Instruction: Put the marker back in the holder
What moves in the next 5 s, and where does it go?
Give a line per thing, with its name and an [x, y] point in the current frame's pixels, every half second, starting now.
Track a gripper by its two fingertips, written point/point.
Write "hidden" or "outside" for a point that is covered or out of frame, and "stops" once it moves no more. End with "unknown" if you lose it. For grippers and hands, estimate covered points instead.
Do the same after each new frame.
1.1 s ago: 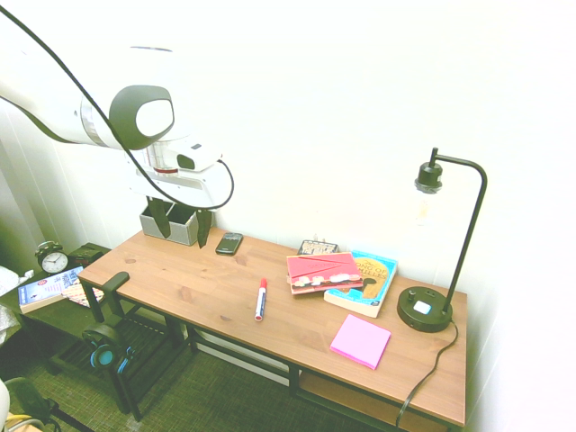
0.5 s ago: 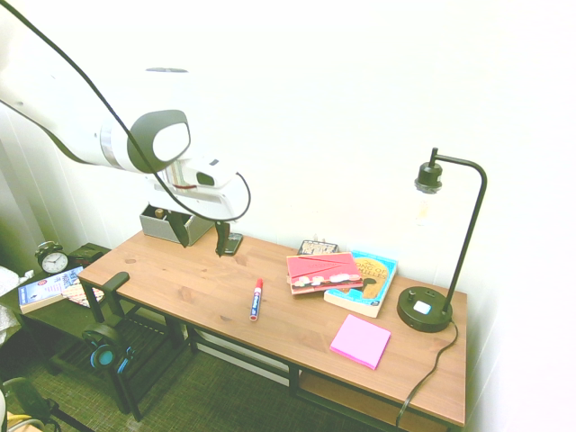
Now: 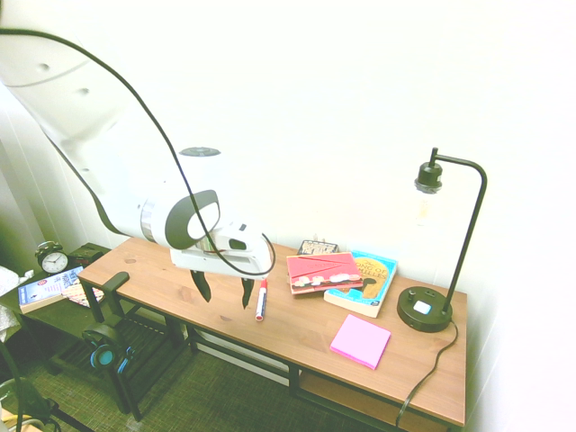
marker with red cap: [261, 300] [260, 300] [260, 300] [259, 300] [259, 300] [249, 287] [227, 261] [142, 207] [133, 200] [145, 199] [157, 199]
gripper: [243, 302]/[210, 296] [278, 299]/[245, 297] [279, 298]/[248, 296] [283, 298]/[252, 296] [274, 297]/[253, 296] [264, 297]/[258, 296] [226, 255]/[223, 254] [145, 205]/[142, 204] [139, 200]/[137, 198] [156, 201]/[155, 199] [160, 200]/[160, 197]

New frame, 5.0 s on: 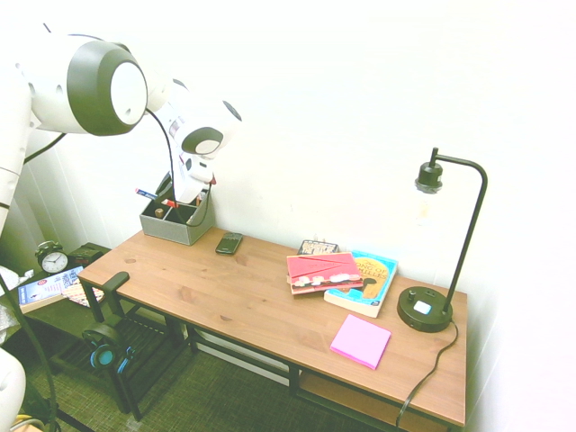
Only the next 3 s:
marker with red cap: [157, 199] [163, 206] [168, 211] [171, 217] stops
gripper: [160, 200]/[160, 197] [167, 208]/[167, 206] [171, 212]/[170, 210] [174, 217]/[174, 212] [179, 204]/[175, 193] [189, 192]/[174, 181] [207, 176]/[182, 176]

